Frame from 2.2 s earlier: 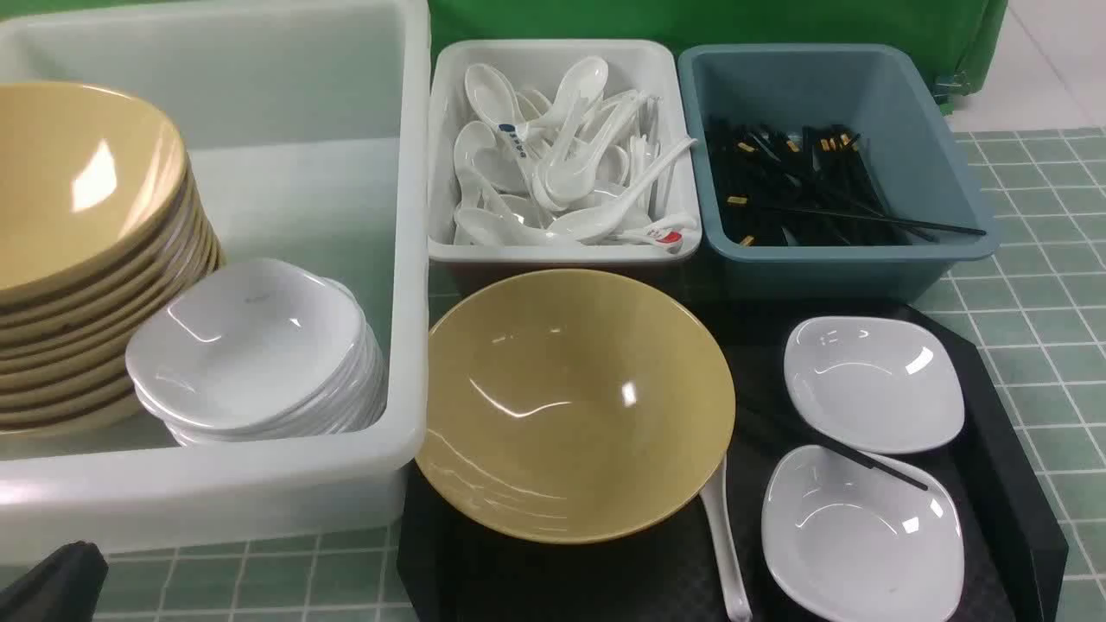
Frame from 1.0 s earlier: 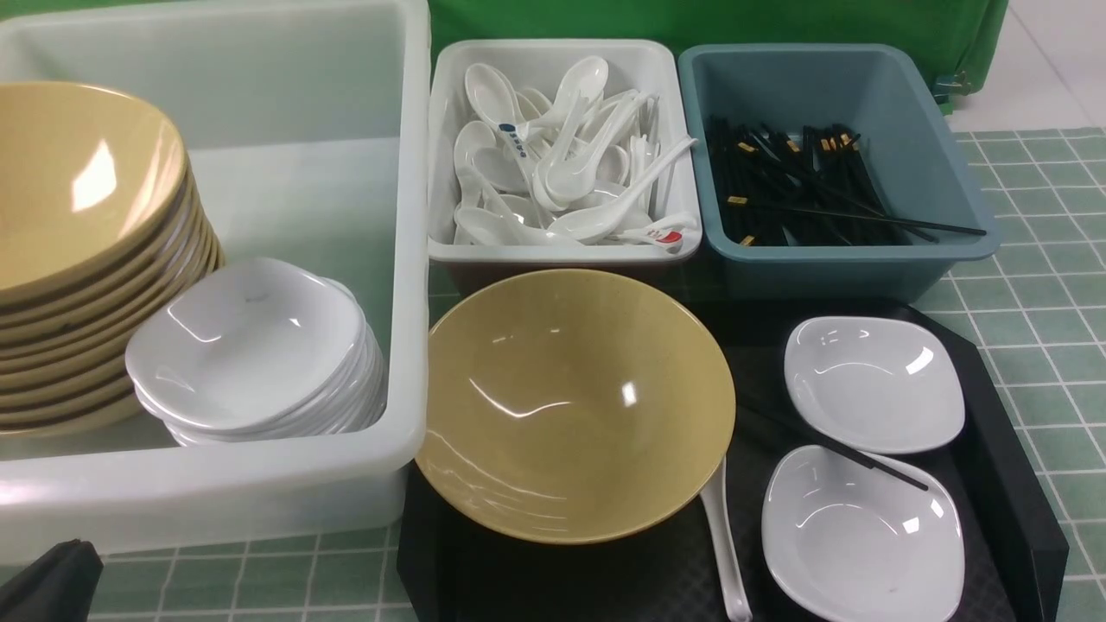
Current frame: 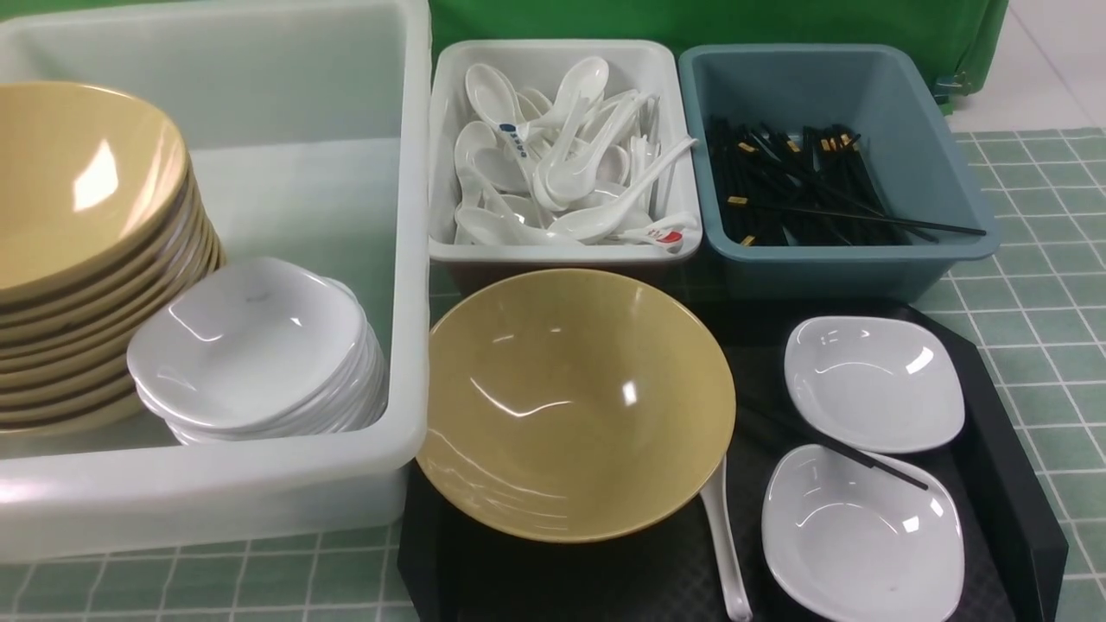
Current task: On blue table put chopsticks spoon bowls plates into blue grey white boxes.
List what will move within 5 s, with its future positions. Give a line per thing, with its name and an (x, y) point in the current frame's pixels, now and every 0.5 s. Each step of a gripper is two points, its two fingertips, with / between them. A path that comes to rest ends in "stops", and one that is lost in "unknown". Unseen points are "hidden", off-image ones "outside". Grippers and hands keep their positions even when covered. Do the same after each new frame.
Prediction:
large yellow bowl: (574, 404) (574, 406) (574, 407) (608, 410) (635, 415) (638, 414) (638, 396) (460, 270) (129, 125) (20, 172) (14, 175)
robot's left gripper: outside (218, 160)/(219, 160) (589, 328)/(590, 328) (720, 433)/(721, 433) (636, 327)/(668, 349) (529, 297)/(591, 327) (538, 349)/(564, 364) (520, 167)/(520, 167) outside outside outside
robot's right gripper: outside outside (1021, 545)/(1026, 542) (988, 522)/(994, 518) (987, 518)/(993, 514) (986, 517)/(992, 513) (983, 508)/(989, 504) (983, 512)/(989, 508) (976, 509)/(982, 505) (973, 506)/(979, 502) (942, 547)/(969, 534)

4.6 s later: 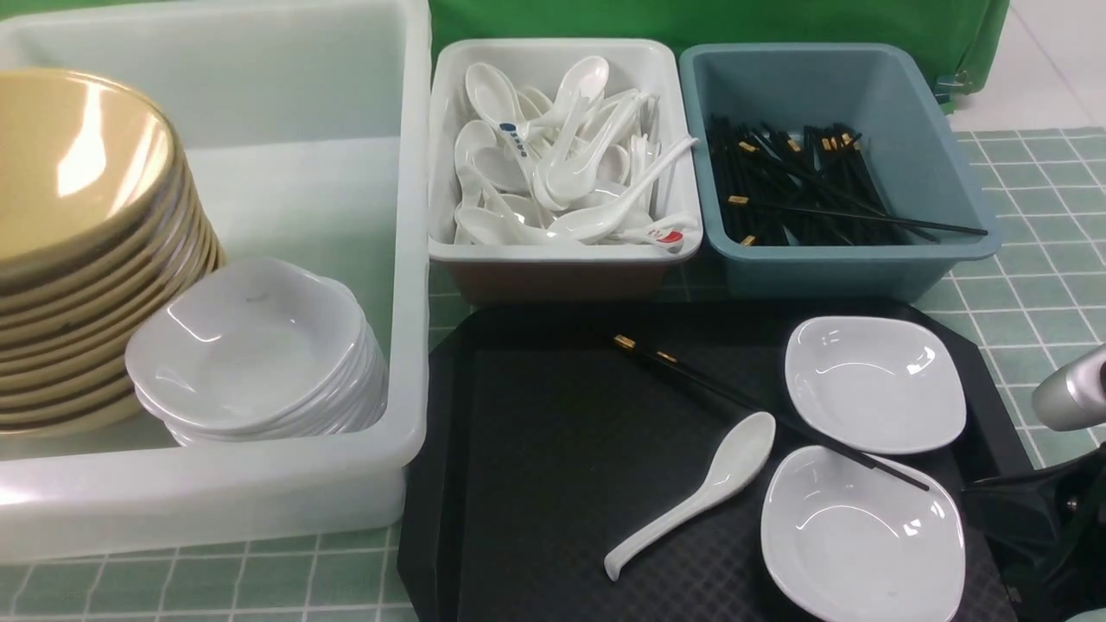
black chopsticks with gold ends: (772, 413) (772, 413) (772, 413) (765, 422) (742, 355) (819, 62) (829, 169) (826, 163) stops
small white square dish: (862, 536) (862, 536) (862, 536) (864, 542) (866, 546) (866, 546) (866, 546) (854, 548) (752, 462) (431, 222) (268, 319)
white soup spoon: (700, 494) (700, 494) (701, 495) (697, 508) (695, 517) stops
robot's left gripper: outside outside (77, 413)/(77, 413) (83, 440)/(83, 440) (79, 427)/(79, 427) (74, 419)/(74, 419) (75, 419)/(75, 419) (82, 415)/(82, 415) (27, 404)/(27, 404) outside outside
robot's right gripper: (973, 508)/(979, 504) (918, 547)/(958, 528) (770, 409)/(809, 375) (676, 402)/(696, 383) (647, 392)/(658, 379) outside (781, 129)/(828, 100) (902, 482)/(960, 466) (902, 497)/(913, 495) (412, 167)/(423, 163) (349, 291)/(401, 253)

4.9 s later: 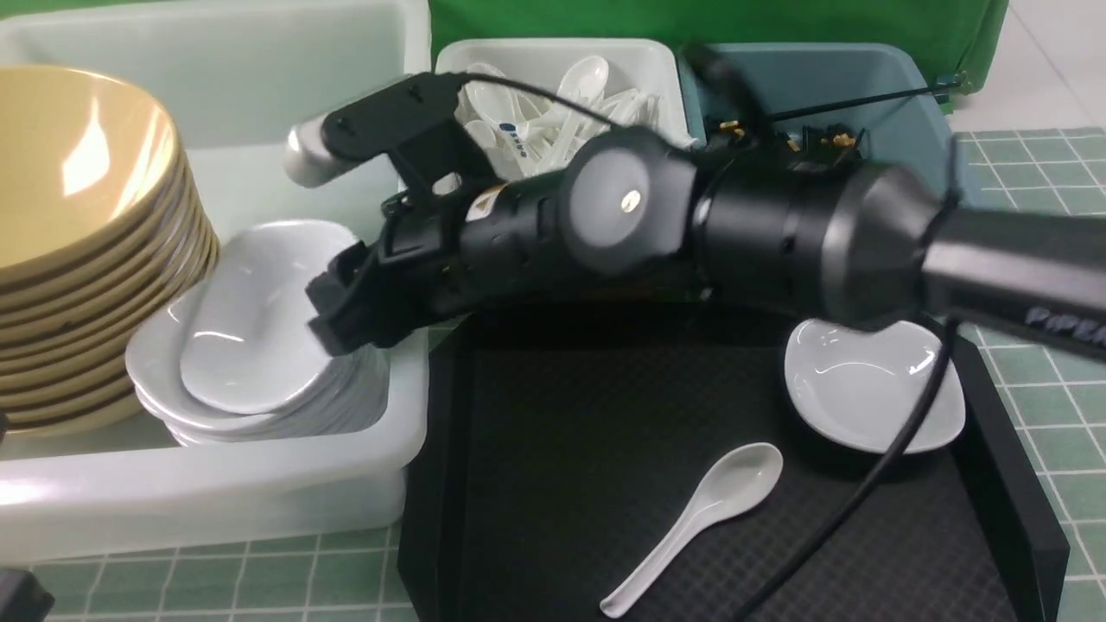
small white square dish: (270, 318) (259, 326) (248, 334) (240, 340) stops
small white square dish: (874, 384) (849, 393) (823, 403) (795, 406) (696, 324) (400, 289) (238, 331) stops
white soup spoon: (698, 522) (689, 528) (679, 534) (673, 540) (676, 543) (676, 543) (675, 542) (664, 530) (619, 339) (576, 169) (571, 195)
robot's right gripper: (317, 297)/(364, 267) (839, 363)/(867, 349) (747, 418)/(756, 416) (832, 367)/(887, 354) (804, 292)/(812, 290) (317, 227)/(330, 220) (426, 242)/(482, 199) (740, 518)/(779, 470) (723, 470)/(735, 456) (601, 115)/(627, 98) (882, 45)/(889, 41)

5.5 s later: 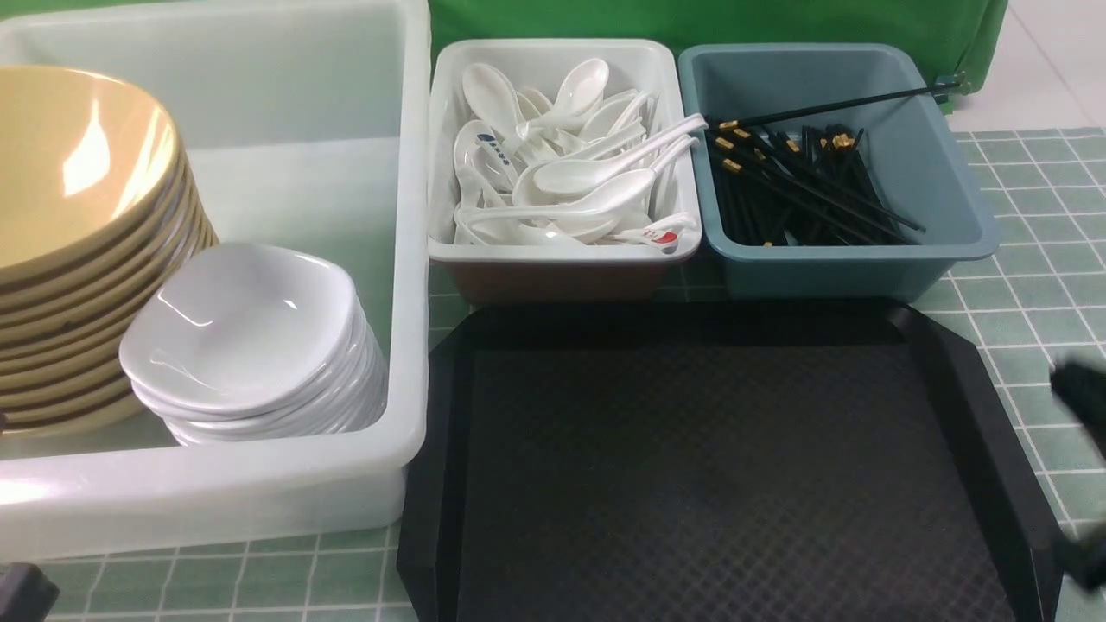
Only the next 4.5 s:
robot's left gripper: outside outside (3, 425)/(4, 425) (5, 427)/(5, 427) (16, 460)/(16, 460) (68, 556)/(68, 556) stops
robot's right gripper: (1060, 380)/(1065, 376) (1059, 608)/(1064, 603) outside outside stops

